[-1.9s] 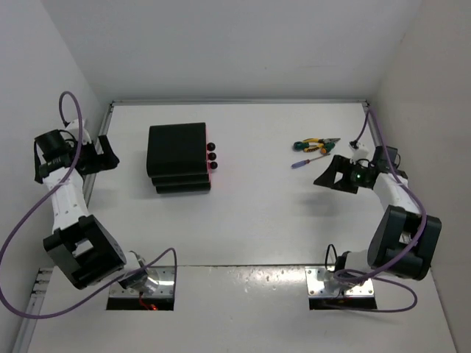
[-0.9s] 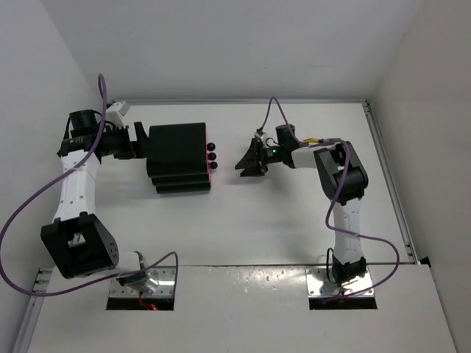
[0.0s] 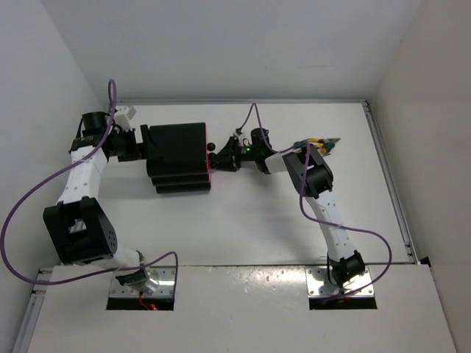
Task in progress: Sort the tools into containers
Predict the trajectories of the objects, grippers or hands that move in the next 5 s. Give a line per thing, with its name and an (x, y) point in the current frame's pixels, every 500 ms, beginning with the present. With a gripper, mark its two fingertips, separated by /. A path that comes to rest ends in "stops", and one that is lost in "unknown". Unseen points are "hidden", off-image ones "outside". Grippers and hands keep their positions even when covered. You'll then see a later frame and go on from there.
pink drawer with black knob: (191, 168) (191, 168) (206, 170) (218, 171) (223, 171) stops
robot's left gripper: (142, 155)/(161, 153) (142, 154)/(161, 152) (142, 153)/(161, 151) (142, 152)/(161, 150) (143, 152)/(162, 149) (143, 150)/(163, 148) (144, 144)/(165, 146) (133, 121)/(160, 125) stops
robot's right gripper: (212, 162)/(214, 167) (213, 165)/(214, 168) (227, 168)/(229, 171) (241, 169)/(242, 172) (245, 168)/(248, 173) (253, 162)/(259, 169) (285, 132)/(297, 133) (314, 138)/(324, 141) (311, 148)/(316, 152) stops

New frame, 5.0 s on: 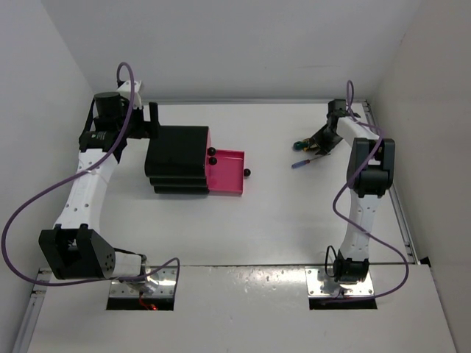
yellow-handled pliers: (319, 143) (320, 143) (316, 134) (311, 123) (288, 124) (262, 151) (240, 173) (231, 175) (228, 173) (224, 170) (224, 171)
robot's left gripper: (132, 123)/(159, 126) (132, 125)/(159, 128) (132, 125)/(159, 128) (134, 125)/(160, 128) (134, 127)/(161, 129) (137, 129)/(163, 132) (138, 134)/(164, 136) (138, 136)/(164, 139) stops
robot's right gripper: (313, 148)/(318, 153) (319, 146)/(324, 151) (321, 148)/(321, 148) (316, 138)/(317, 138) (293, 127)/(294, 127) (251, 158)/(251, 158) (246, 170)/(246, 170) (236, 176)/(237, 176) (232, 172)/(232, 171) (229, 168)/(229, 168) (229, 162)/(235, 157)

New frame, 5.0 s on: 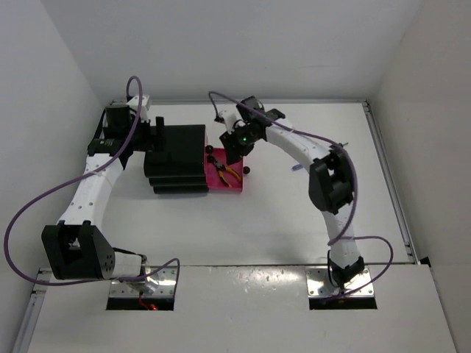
black drawer cabinet: (176, 158) (176, 158) (176, 158) (176, 158) (176, 158) (176, 158) (177, 158) (188, 163) stops
pink drawer with black knob: (223, 170) (223, 170) (223, 170) (222, 170) (220, 170) (217, 169) (207, 170) (201, 173) (201, 177) stops
pink drawer with black knob: (185, 160) (185, 160) (185, 160) (185, 160) (185, 160) (185, 160) (186, 160) (197, 163) (199, 168) stops
yellow-handled pliers: (224, 171) (224, 171) (224, 172) (223, 172) (222, 171) (219, 171) (210, 171) hidden hidden hidden hidden
robot's left gripper: (139, 138)/(165, 141) (135, 139)/(161, 140) (127, 140)/(153, 139) (121, 142)/(145, 137) (124, 147)/(145, 140) (116, 160)/(137, 152) (127, 170)/(148, 163) (141, 173)/(162, 170) (147, 164)/(167, 162) (145, 158)/(165, 154) (126, 122)/(151, 123)
robot's right gripper: (229, 162)/(235, 156) (251, 156)/(257, 158) (246, 160)/(249, 163) (250, 165)/(253, 169) (242, 162)/(244, 166) (238, 162)/(240, 165) (229, 165)/(231, 169) (219, 166)/(221, 170) (222, 173)/(224, 177) (229, 173)/(232, 179) (247, 163)/(249, 168)

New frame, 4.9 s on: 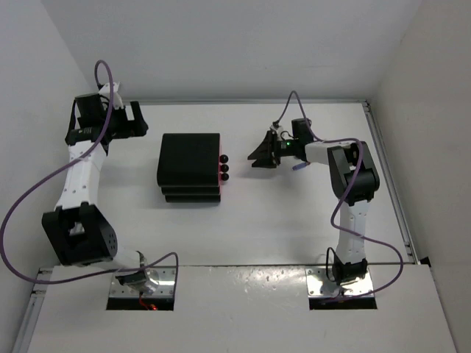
pink drawer with black knob: (199, 168) (199, 168) (199, 168) (199, 168) (199, 168) (208, 169) (222, 169) (230, 169) (236, 170) stops
robot's left gripper: (123, 127)/(147, 126) (155, 139)/(179, 146) (163, 153)/(185, 162) stops
robot's right gripper: (248, 159)/(251, 165) (238, 160)/(239, 166) (229, 167)/(230, 174) (225, 166)/(226, 173) (223, 167)/(224, 171) (236, 167)/(237, 170) (249, 169)/(249, 173) (254, 169)/(254, 172) (259, 172)/(260, 176) (261, 172)/(262, 176) (268, 166)/(271, 173)

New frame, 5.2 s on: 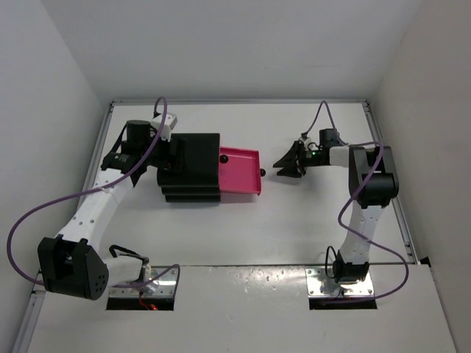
long blue-handled screwdriver: hidden (309, 162) (309, 162) (309, 162) (309, 162) (311, 163) (317, 167) (323, 168) (321, 167) (320, 166) (317, 170)
robot's right gripper: (275, 167)/(278, 173) (294, 158)/(301, 164) (293, 163)/(301, 169) (297, 165)/(303, 170) (295, 165)/(301, 170) (298, 171)/(304, 174) (308, 179)/(314, 182) (320, 182)/(326, 184) (318, 186)/(324, 186) stops

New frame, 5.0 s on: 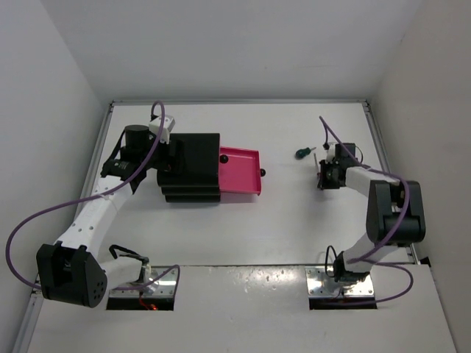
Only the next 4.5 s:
long blue-handled screwdriver: (317, 171) (308, 157) (273, 163) (252, 166) (245, 166) (238, 170) (240, 173) (246, 174) stops
robot's right gripper: (321, 186)/(323, 186) (322, 167)/(324, 166) (285, 174)/(285, 173) (270, 176)/(271, 175) (258, 176)/(259, 175) (251, 177)/(251, 176) (247, 178)/(251, 175) (268, 162)/(270, 164) (270, 177)/(271, 183) (267, 174)/(269, 181)

